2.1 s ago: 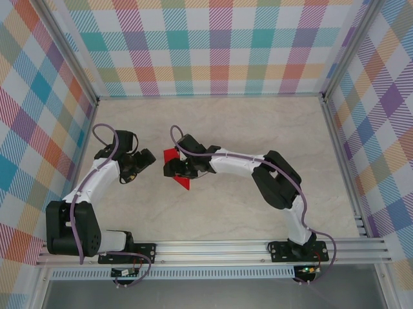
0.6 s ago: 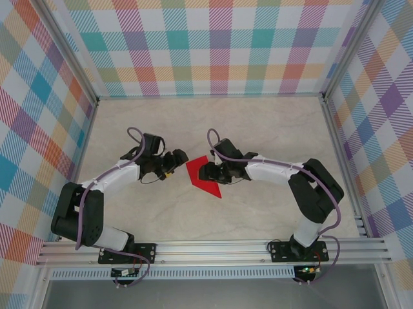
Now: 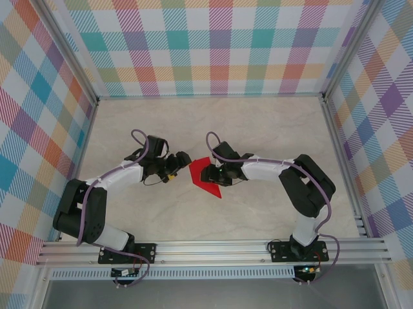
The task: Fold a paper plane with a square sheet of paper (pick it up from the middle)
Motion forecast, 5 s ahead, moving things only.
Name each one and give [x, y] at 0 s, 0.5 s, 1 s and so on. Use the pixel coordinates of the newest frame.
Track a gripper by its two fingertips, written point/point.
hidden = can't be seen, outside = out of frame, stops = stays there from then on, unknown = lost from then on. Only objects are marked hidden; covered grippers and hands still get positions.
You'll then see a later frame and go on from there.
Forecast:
robot's left gripper: [177, 174]/[190, 163] [187, 179]/[199, 169] [192, 183]/[201, 176] [197, 182]/[203, 177] [203, 179]/[203, 178] [205, 176]/[205, 176] [203, 177]/[204, 176] [203, 177]/[204, 177] [203, 176]/[204, 176] [195, 173]/[202, 168] [180, 169]/[191, 160]
robot's right gripper: [203, 179]/[213, 181] [205, 178]/[214, 181] [206, 177]/[214, 181] [209, 177]/[214, 181] [211, 176]/[218, 179] [217, 177]/[226, 175] [212, 186]/[225, 174] [205, 190]/[213, 178] [206, 182]/[209, 176] [208, 180]/[209, 178] [212, 175]/[214, 174]

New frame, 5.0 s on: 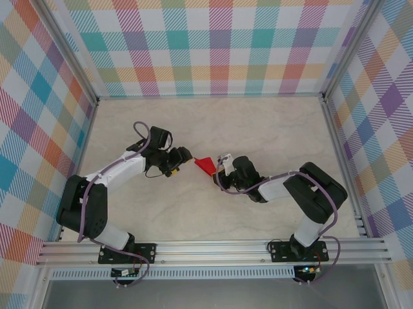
robot's left gripper: [180, 169]/[191, 160] [183, 176]/[196, 167] [188, 178]/[201, 169] [190, 178]/[202, 170] [196, 176]/[205, 169] [203, 173]/[210, 168] [205, 170]/[211, 164] [203, 171]/[209, 165] [204, 171]/[210, 165] [204, 171]/[210, 164] [198, 170]/[208, 161]
robot's right gripper: [212, 175]/[214, 174] [212, 181]/[214, 180] [212, 183]/[213, 183] [210, 181]/[212, 181] [210, 180]/[212, 180] [209, 180]/[212, 179] [210, 177]/[214, 176] [208, 184]/[214, 181] [208, 181]/[213, 178] [209, 180]/[211, 179] [208, 176]/[209, 176]

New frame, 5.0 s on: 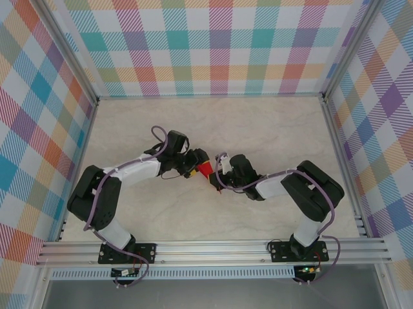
robot's left gripper: [198, 170]/[208, 161] [193, 177]/[204, 168] [196, 172]/[203, 165] [198, 172]/[204, 167] [201, 173]/[207, 168] stops
robot's right gripper: [209, 176]/[209, 176] [205, 178]/[205, 178] [206, 177]/[206, 177] [206, 177]/[206, 177] [208, 177]/[208, 177] [208, 176]/[208, 176] [207, 176]/[208, 177] [208, 177]/[210, 178] [211, 181]/[213, 181] [213, 182]/[214, 183] [215, 185]/[217, 185]

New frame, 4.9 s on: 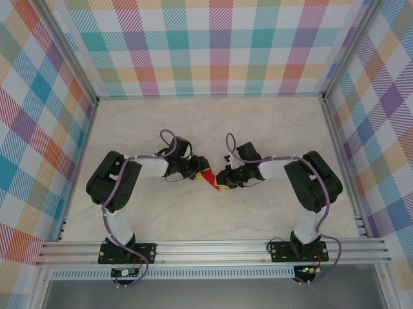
robot's right gripper: [215, 184]/[216, 185] [217, 186]/[218, 187] [217, 187]/[219, 188] [219, 189]/[220, 189] [217, 185]/[220, 186] [222, 178]/[226, 178] [211, 187]/[212, 187] [212, 191]/[214, 191] [213, 192]/[214, 192] [216, 194]/[217, 194] [209, 183]/[211, 184]

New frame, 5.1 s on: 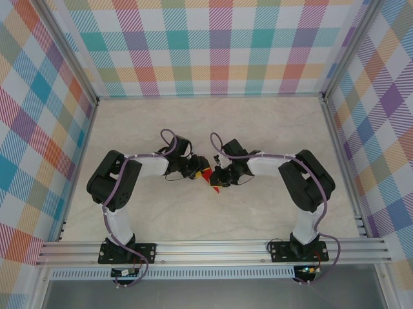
robot's left gripper: [204, 173]/[209, 168] [204, 173]/[209, 169] [203, 172]/[210, 168] [201, 168]/[208, 165] [194, 159]/[203, 156] [197, 157]/[205, 155] [207, 173]/[213, 171] [200, 168]/[207, 165] [193, 161]/[199, 158] [181, 149]/[188, 146] [187, 160]/[197, 157]
robot's right gripper: [210, 185]/[211, 185] [211, 187]/[212, 187] [212, 187]/[213, 187] [212, 187]/[213, 187] [212, 187]/[213, 187] [212, 187]/[213, 188] [212, 188]/[213, 188] [212, 188]/[213, 188] [212, 188]/[213, 188] [212, 188]/[213, 188] [211, 178]/[218, 180]

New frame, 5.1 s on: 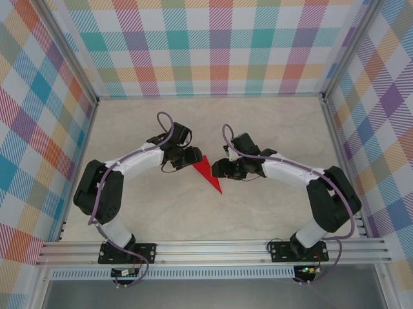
red folded paper: [206, 171] [206, 171] [206, 171] [205, 170] [224, 162] [227, 173] [225, 173] [225, 173] [225, 173] [225, 173] [225, 169]
robot's left gripper: [189, 164]/[200, 160] [199, 171]/[212, 166] [201, 173]/[206, 171] [204, 167]/[204, 167] [215, 160]/[215, 160] [219, 171]/[219, 171] [216, 173]/[216, 173] [215, 173]/[215, 173] [215, 174]/[215, 174] [215, 174]/[215, 174] [204, 171]/[211, 168]
robot's right gripper: [213, 174]/[223, 175] [226, 175]/[244, 178] [229, 176]/[247, 180] [232, 176]/[250, 180] [237, 163]/[254, 170] [225, 172]/[237, 177] [220, 176]/[230, 180] [221, 179]/[232, 182] [219, 180]/[230, 182] [223, 182]/[230, 183] [228, 178]/[228, 178]

